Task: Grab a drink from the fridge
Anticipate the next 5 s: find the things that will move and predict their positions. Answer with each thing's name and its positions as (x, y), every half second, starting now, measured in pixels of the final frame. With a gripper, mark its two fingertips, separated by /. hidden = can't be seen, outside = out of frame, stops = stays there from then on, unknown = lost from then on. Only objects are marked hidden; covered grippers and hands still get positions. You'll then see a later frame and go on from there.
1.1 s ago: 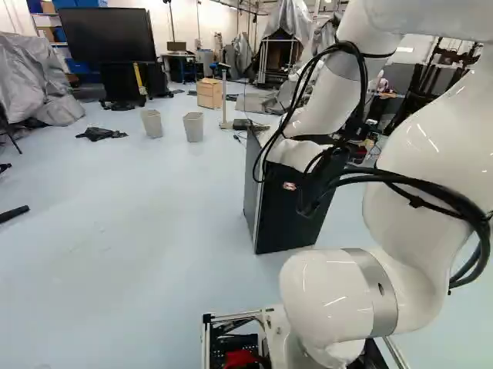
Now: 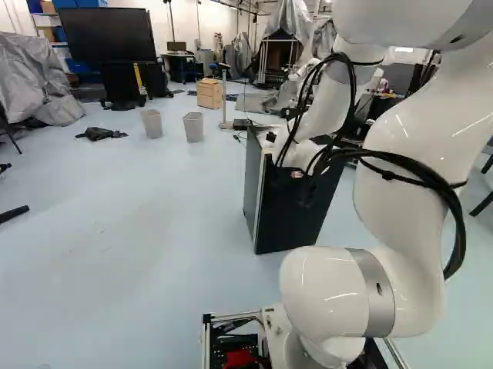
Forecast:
red drink can: hidden hidden (283, 138) (283, 138) (283, 138) (282, 136) (282, 134) (282, 132) (279, 138) (276, 145) (274, 153)
robot's right gripper: (271, 133)/(300, 135) (273, 136)/(300, 137) (270, 138)/(295, 138) (271, 138)/(293, 138) (277, 135)/(286, 136) (278, 129)/(288, 129) (277, 128)/(287, 128) (275, 130)/(285, 130) (271, 135)/(282, 135) (267, 146)/(278, 146) (265, 157)/(277, 157)

